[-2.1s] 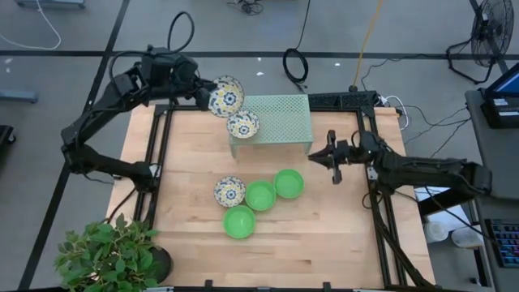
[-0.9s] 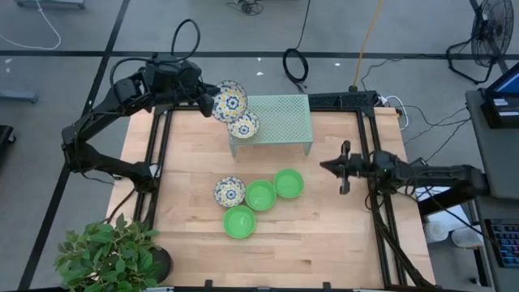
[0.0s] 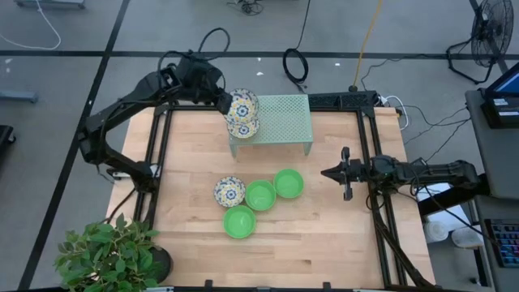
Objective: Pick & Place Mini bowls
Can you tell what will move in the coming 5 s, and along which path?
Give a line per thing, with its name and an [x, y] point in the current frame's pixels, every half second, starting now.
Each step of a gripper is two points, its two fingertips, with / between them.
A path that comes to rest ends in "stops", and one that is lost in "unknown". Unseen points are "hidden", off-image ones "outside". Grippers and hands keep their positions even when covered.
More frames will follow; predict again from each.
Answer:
blue and yellow patterned bowl: [241, 107] [238, 110] [239, 112] [241, 114] [242, 117] [242, 120] stops
robot's left gripper: [231, 96]/[231, 96] [227, 99]/[228, 100] [228, 85]/[228, 85] [233, 102]/[233, 103] [233, 106]/[233, 106] [234, 110]/[235, 110] [233, 109]/[233, 109] [232, 113]/[232, 113] [232, 113]/[232, 114] [232, 114]/[233, 115] [231, 113]/[236, 116]

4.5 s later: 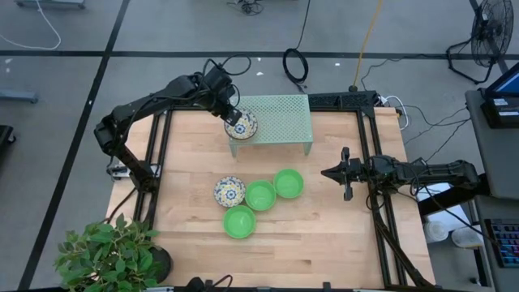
robot's left gripper: [232, 114]/[233, 115] [231, 113]/[236, 116] [237, 104]/[242, 109] [235, 117]/[237, 121] [231, 124]/[232, 124] [239, 116]/[240, 117] [247, 128]/[247, 129] [247, 129]/[247, 130] [248, 133]/[248, 134] [244, 122]/[244, 123] [241, 125]/[241, 125]

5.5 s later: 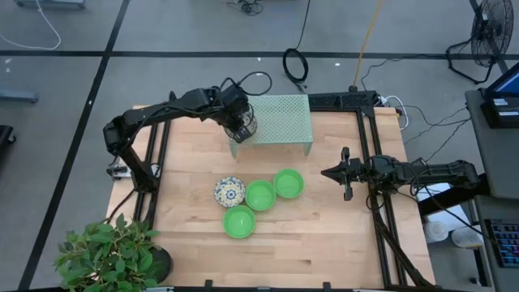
blue floral patterned bowl: [230, 191] [230, 191] [230, 191] [230, 191] [230, 191] [230, 191] [230, 191] [228, 191] [222, 190] [209, 190] [211, 191]
robot's left gripper: [241, 123]/[242, 124] [237, 129]/[238, 131] [225, 156]/[226, 158] [219, 166]/[220, 168] [211, 179]/[212, 180] [215, 182]/[216, 183] [213, 177]/[218, 183] [211, 185]/[217, 191] [205, 184]/[210, 189] [198, 182]/[202, 186] [202, 176]/[206, 181]

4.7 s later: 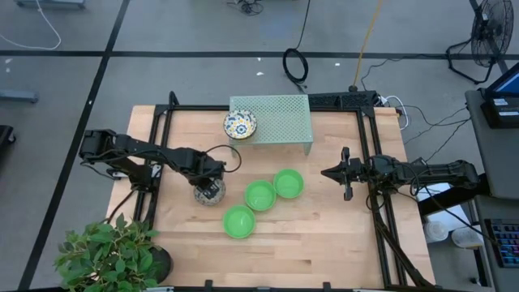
robot's left gripper: [199, 181]/[203, 185] [209, 178]/[213, 183] [212, 182]/[215, 187] [209, 183]/[212, 188] stops

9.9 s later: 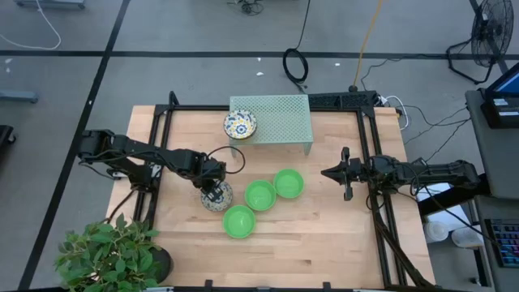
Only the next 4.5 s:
blue floral patterned bowl: [217, 196] [217, 196] [217, 196] [217, 195] [217, 195] [217, 195] [217, 196] [220, 186] [225, 160] [231, 134]
robot's left gripper: [207, 184]/[209, 187] [206, 184]/[209, 187] [207, 184]/[209, 187] [207, 183]/[210, 186] [207, 185]/[210, 188] [207, 184]/[210, 188] [207, 185]/[209, 187] [209, 182]/[209, 182] [208, 158]/[208, 158] [217, 122]/[217, 122]

